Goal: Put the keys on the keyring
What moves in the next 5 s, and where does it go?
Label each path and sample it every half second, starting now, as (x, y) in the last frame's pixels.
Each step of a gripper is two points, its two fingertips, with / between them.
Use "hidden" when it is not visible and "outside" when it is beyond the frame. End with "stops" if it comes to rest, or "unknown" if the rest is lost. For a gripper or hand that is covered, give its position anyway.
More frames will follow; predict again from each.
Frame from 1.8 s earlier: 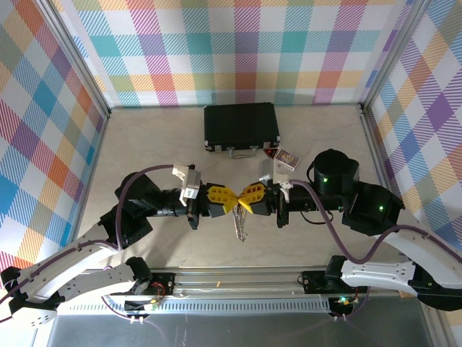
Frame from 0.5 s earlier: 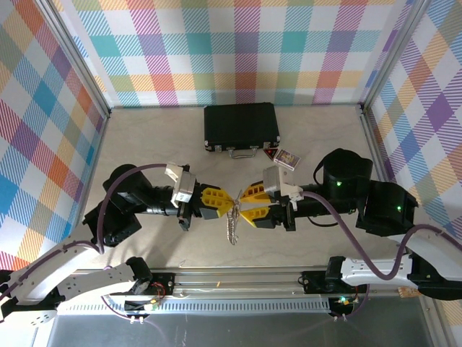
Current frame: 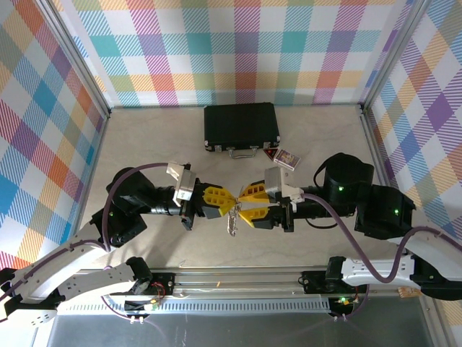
key with yellow tag: (230, 207) (230, 206) (230, 206) (231, 206) (230, 206) (231, 206) (231, 206) (231, 206) (231, 205) (242, 207) (244, 202)
robot's left gripper: (235, 202)/(235, 202) (236, 200)/(236, 201) (236, 200)/(236, 201) (236, 201)/(236, 201) (236, 201)/(236, 201) (235, 201)/(235, 202) (235, 203)/(235, 203) (237, 199)/(237, 200) (237, 200)/(236, 200) (235, 201)/(235, 202) (224, 192)/(225, 204)
robot's right gripper: (239, 212)/(240, 198) (241, 209)/(243, 194) (240, 208)/(242, 194) (238, 208)/(239, 198) (239, 202)/(240, 201) (239, 202)/(239, 202) (239, 211)/(240, 204) (240, 210)/(241, 200) (238, 206)/(239, 198) (238, 202)/(238, 201) (242, 198)/(242, 198)

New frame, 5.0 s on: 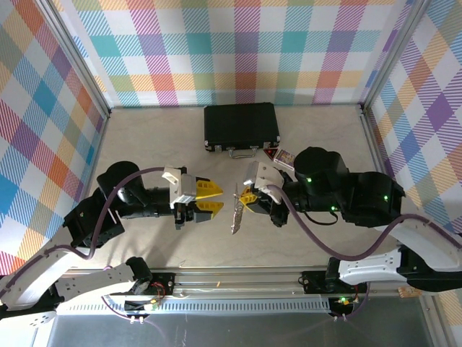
metal plate with keyrings: (237, 210) (239, 218) (239, 216) (237, 216) (236, 217) (237, 219) (238, 225) stops
key with yellow tag: (244, 202) (244, 205) (243, 206) (242, 207) (241, 207) (242, 209) (243, 213) (245, 215) (244, 215) (243, 216) (240, 216)
robot's left gripper: (224, 192)/(225, 204) (232, 196)/(234, 207) (237, 200)/(237, 205) (237, 205)/(237, 205) (238, 203)/(238, 204) (237, 203)/(237, 206) (234, 205)/(235, 206) (232, 203)/(233, 215) (240, 209)/(240, 218) (239, 214)/(239, 215) (237, 213)/(237, 214)
robot's right gripper: (242, 198)/(242, 198) (243, 205)/(243, 204) (243, 205)/(243, 205) (242, 205)/(242, 205) (240, 207)/(241, 202) (241, 205)/(241, 205) (241, 215)/(241, 214) (243, 215)/(244, 215) (244, 215)/(244, 214) (243, 215)/(243, 215) (239, 220)/(240, 214)

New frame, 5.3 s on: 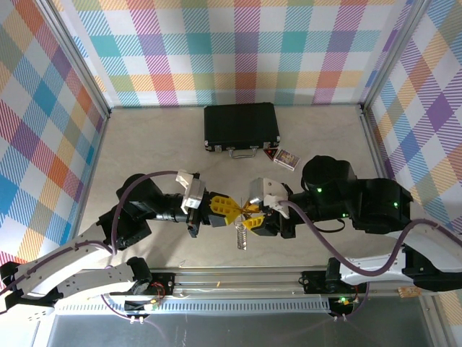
metal plate with keyrings: (241, 226) (243, 227) (238, 224) (238, 223) (242, 221) (240, 218) (239, 217) (240, 224) (242, 227) stops
key with yellow tag: (235, 215) (233, 215) (232, 215) (239, 213) (245, 210) (245, 208) (245, 208) (237, 214) stops
robot's left gripper: (240, 211)/(240, 212) (239, 210)/(239, 211) (239, 210)/(239, 211) (238, 210)/(238, 211) (234, 199)/(235, 208) (236, 200)/(237, 211) (240, 207)/(240, 208) stops
robot's right gripper: (243, 223)/(243, 212) (241, 221)/(242, 207) (245, 213)/(246, 202) (241, 210)/(241, 209) (242, 208)/(242, 208) (243, 206)/(243, 205) (242, 207)/(242, 206) (241, 213)/(242, 203) (241, 214)/(242, 202) (243, 215)/(243, 206) (246, 215)/(246, 206)

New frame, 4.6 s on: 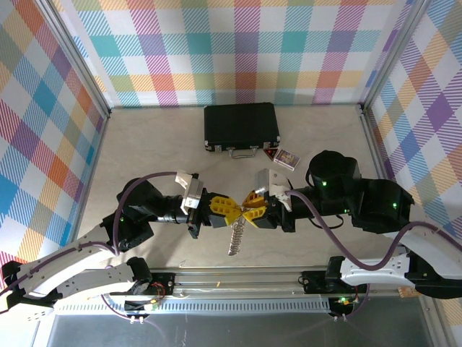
metal plate with keyrings: (238, 228) (242, 228) (241, 229) (240, 225) (239, 223) (237, 226) (237, 224) (237, 224) (236, 222) (232, 219) (232, 221)
key with yellow tag: (235, 216) (234, 216) (233, 215) (233, 215) (233, 216) (245, 215) (244, 211) (245, 213) (247, 215) stops

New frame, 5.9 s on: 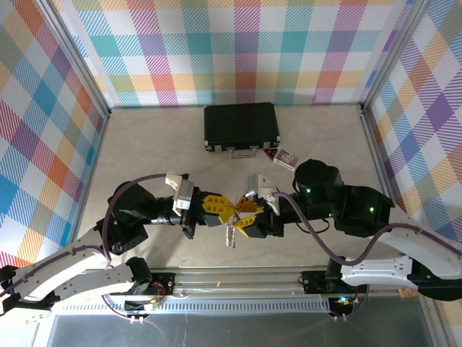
metal plate with keyrings: (232, 223) (231, 227) (233, 223) (232, 221) (237, 219) (235, 223) (237, 212) (239, 200) (237, 193) (234, 188) (237, 192)
key with yellow tag: (240, 219) (242, 217) (243, 216) (245, 215) (248, 213) (248, 213) (246, 198) (245, 184) (240, 179) (235, 175) (240, 184)
robot's left gripper: (235, 208)/(235, 209) (232, 207)/(232, 208) (231, 206)/(231, 207) (231, 206)/(231, 207) (235, 207)/(235, 208) (236, 211)/(236, 212) (224, 193)/(233, 223) (206, 195)/(224, 217) (193, 191)/(215, 209) (192, 192)/(214, 210) (197, 194)/(218, 214)
robot's right gripper: (235, 224)/(235, 211) (234, 219)/(234, 214) (236, 216)/(236, 215) (240, 213)/(241, 212) (243, 211)/(243, 211) (243, 211)/(243, 210) (244, 201)/(244, 200) (243, 187)/(243, 186) (239, 173)/(239, 173) (235, 175)/(235, 175) (237, 181)/(238, 181)

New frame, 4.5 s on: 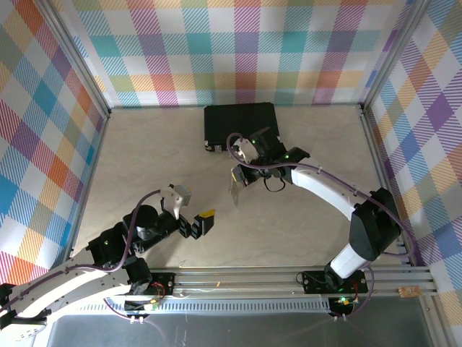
metal plate with keyrings: (234, 188) (237, 192) (240, 195) (241, 201) (241, 207) (244, 212) (246, 215) stops
key with yellow tag: (235, 175) (240, 184) (246, 192) (252, 206) (259, 221) (263, 230) (266, 239) (266, 243) stops
robot's left gripper: (192, 192)/(214, 210) (197, 194)/(218, 214) (199, 193)/(219, 214) (198, 192)/(218, 214) (194, 189)/(216, 211) (194, 189)/(216, 211) (193, 189)/(215, 211) (198, 191)/(218, 212) (193, 186)/(217, 202) (160, 176)/(189, 176) (143, 175)/(171, 171)
robot's right gripper: (235, 175)/(235, 174) (237, 181)/(238, 181) (247, 192)/(247, 192) (254, 209)/(254, 209) (258, 221)/(259, 221) (262, 231)/(262, 231) (265, 239)/(265, 239) (266, 240)/(270, 240) (271, 222)/(288, 220) (296, 195)/(323, 196) (310, 184)/(338, 188)

